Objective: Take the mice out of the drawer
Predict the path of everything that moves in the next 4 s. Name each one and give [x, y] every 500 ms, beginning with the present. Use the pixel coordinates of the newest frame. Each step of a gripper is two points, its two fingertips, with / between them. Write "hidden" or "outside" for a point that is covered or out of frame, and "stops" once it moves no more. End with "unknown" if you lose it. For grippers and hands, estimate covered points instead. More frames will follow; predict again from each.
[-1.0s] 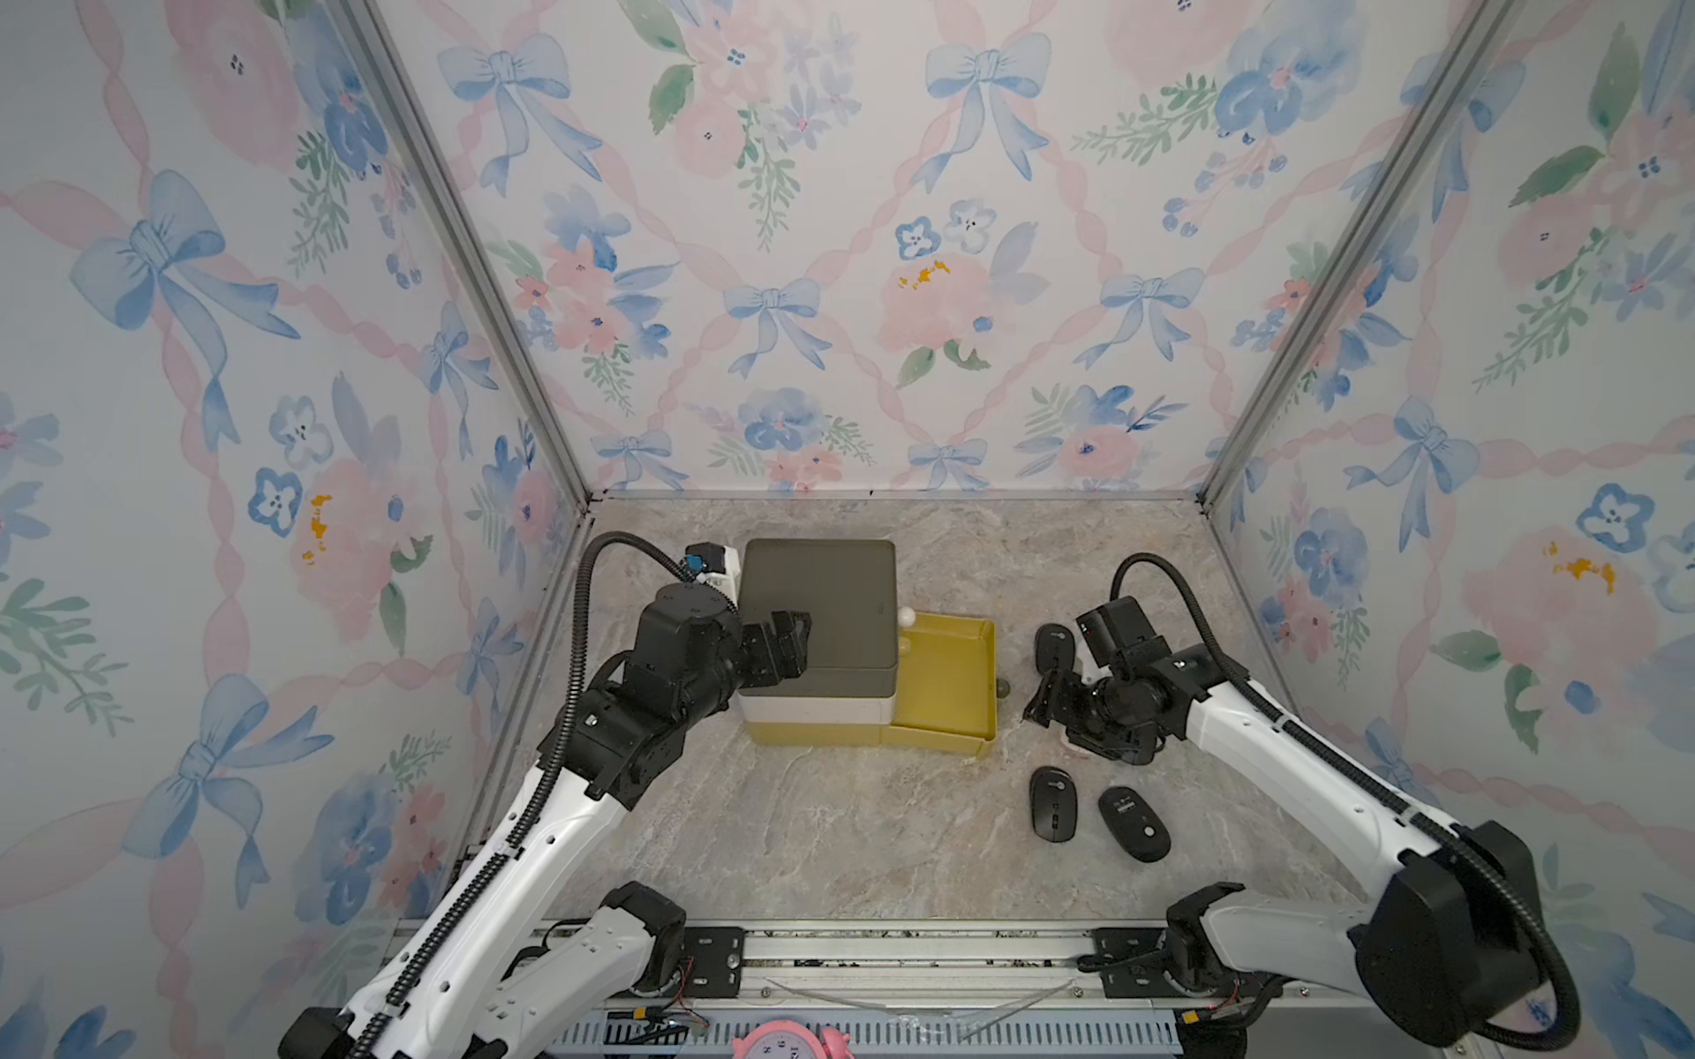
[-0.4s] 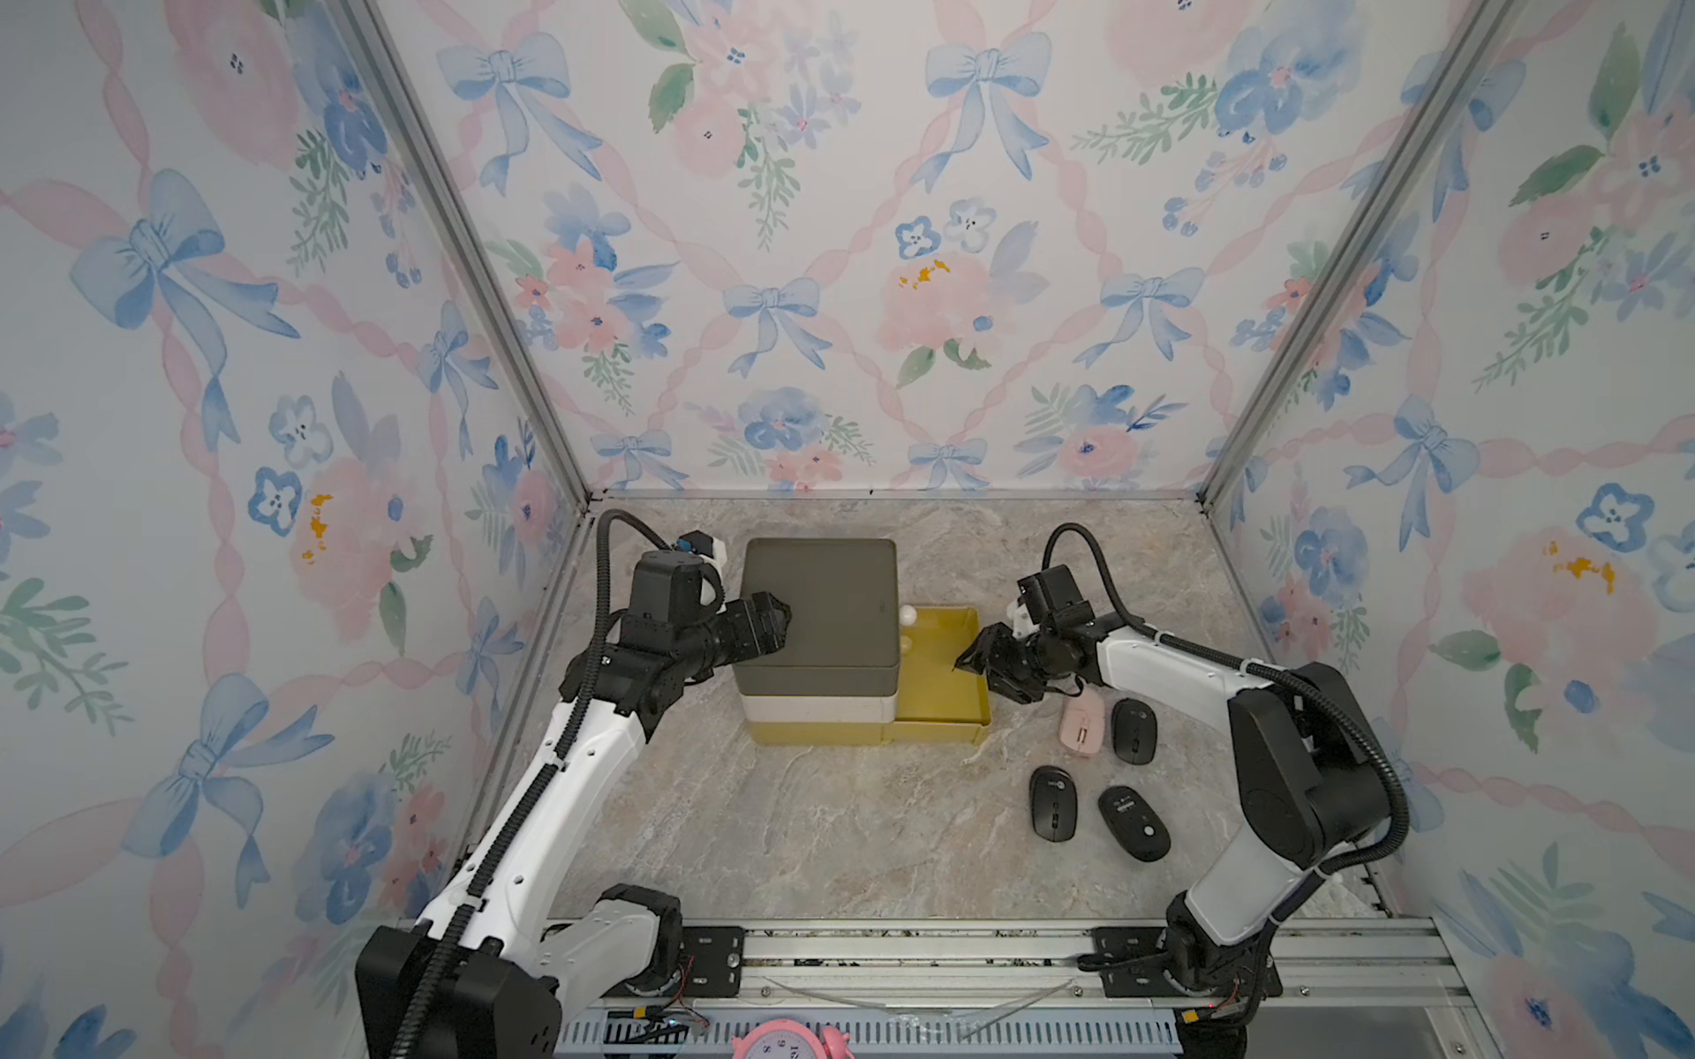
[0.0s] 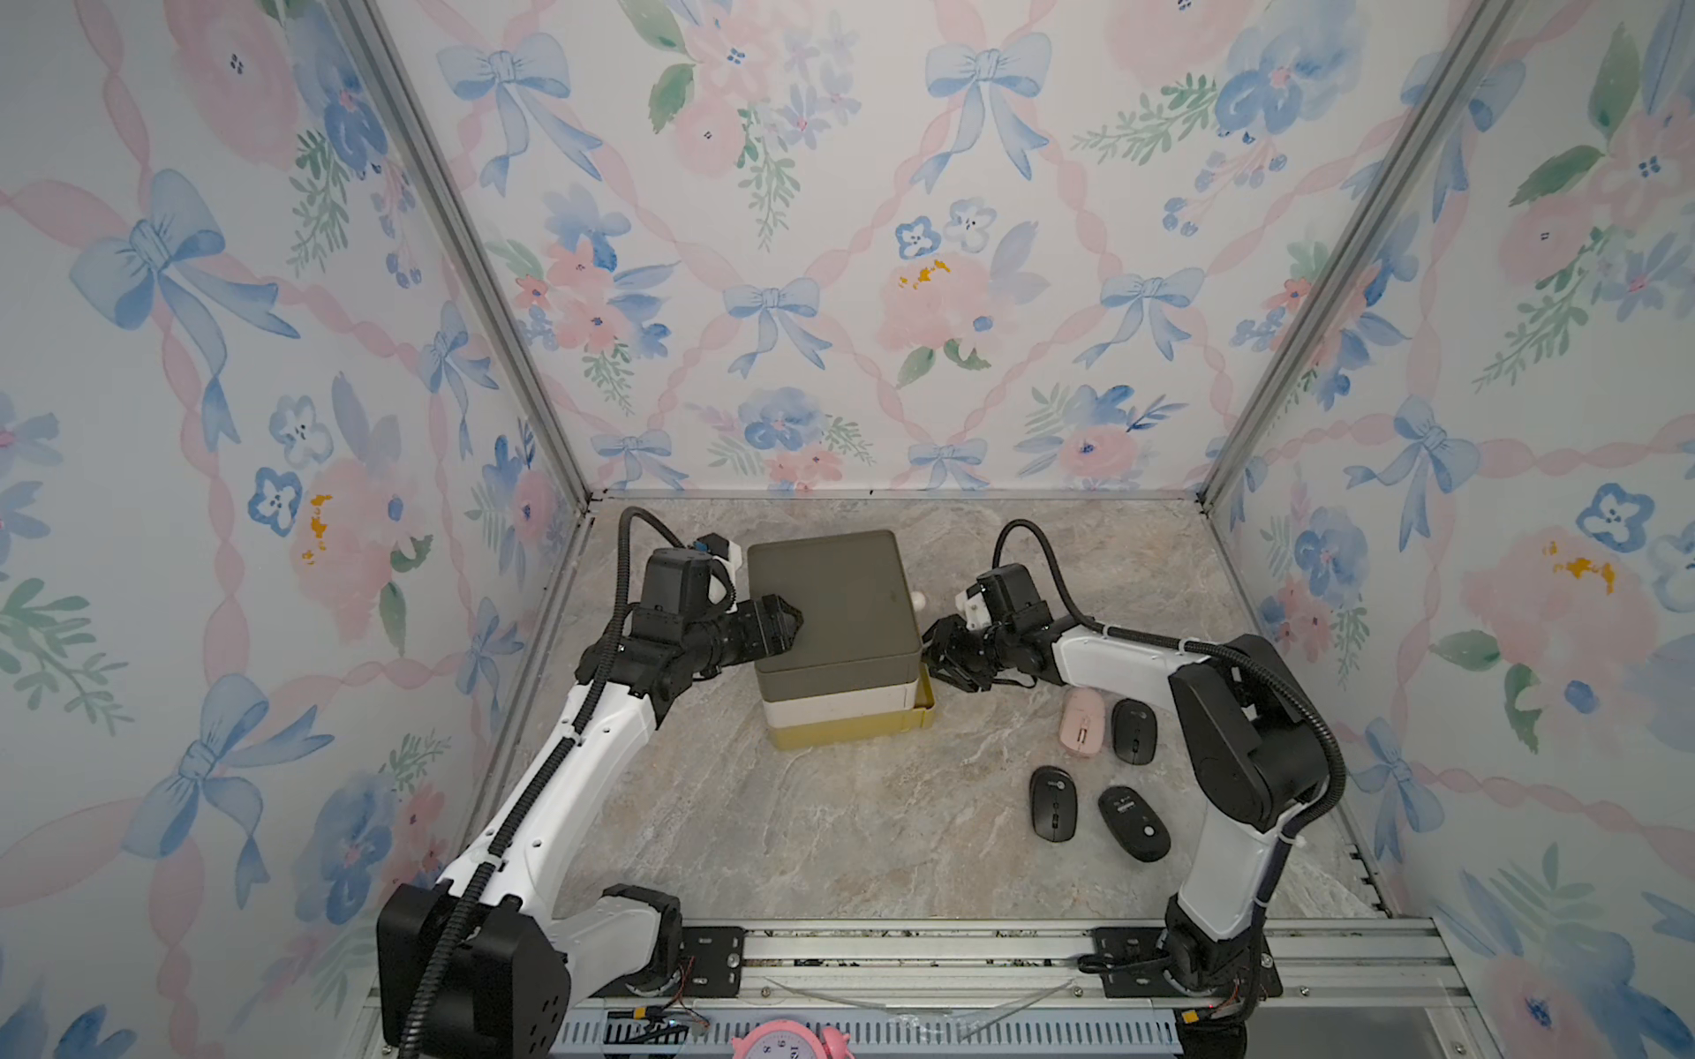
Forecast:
robot's left gripper: [757, 630]/[802, 618] [756, 630]/[801, 618] [757, 631]/[802, 618] [706, 609]/[763, 590] [670, 647]/[716, 622] [674, 685]/[713, 660] [630, 674]/[692, 646] [657, 660]/[722, 657] [654, 648]/[720, 644]
robot's right gripper: [905, 653]/[926, 671] [932, 648]/[947, 665] [914, 679]/[923, 686] [1022, 629]/[1035, 639] [970, 679]/[979, 683] [908, 699]/[912, 701] [1062, 604]/[1125, 624] [1110, 654]/[1175, 666] [1095, 638]/[1158, 643]

